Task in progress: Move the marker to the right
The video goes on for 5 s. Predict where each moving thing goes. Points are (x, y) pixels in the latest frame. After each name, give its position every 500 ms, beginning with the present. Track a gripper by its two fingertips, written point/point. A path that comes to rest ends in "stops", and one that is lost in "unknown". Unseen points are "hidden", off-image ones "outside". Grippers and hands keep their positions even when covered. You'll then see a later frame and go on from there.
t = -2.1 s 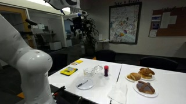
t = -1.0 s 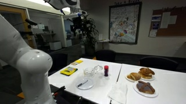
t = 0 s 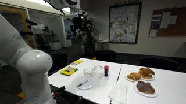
gripper: (84, 36)/(76, 36) (84, 36)/(76, 36) (85, 36)/(77, 37) (89, 40)/(81, 41) (89, 44)/(81, 45) (88, 48)/(80, 49) (89, 51)/(81, 53) (89, 52)/(82, 54) (90, 52)/(83, 54) (88, 56)/(82, 57) (86, 62)/(80, 63)

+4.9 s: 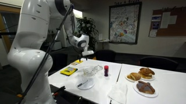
white marker with yellow cap: (83, 71) (83, 71) (83, 71) (83, 71) (83, 71) (83, 71) (84, 64) (85, 63) (86, 66) (86, 69) (90, 76)
gripper: (86, 60)/(80, 62) (85, 65)/(79, 66) (85, 67)/(79, 68) (85, 69)/(79, 70) (85, 71)/(80, 72) (84, 72)/(83, 72) (85, 67)/(84, 67) (86, 59)/(85, 59) (89, 62)/(87, 62) (87, 70)/(86, 70) (92, 77)/(91, 77)

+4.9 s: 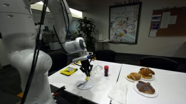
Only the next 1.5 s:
white marker with yellow cap: (88, 75) (97, 77) (106, 79) (110, 83)
gripper: (89, 76)/(88, 76) (100, 78)/(98, 79) (107, 80)/(106, 80) (112, 82)/(110, 82)

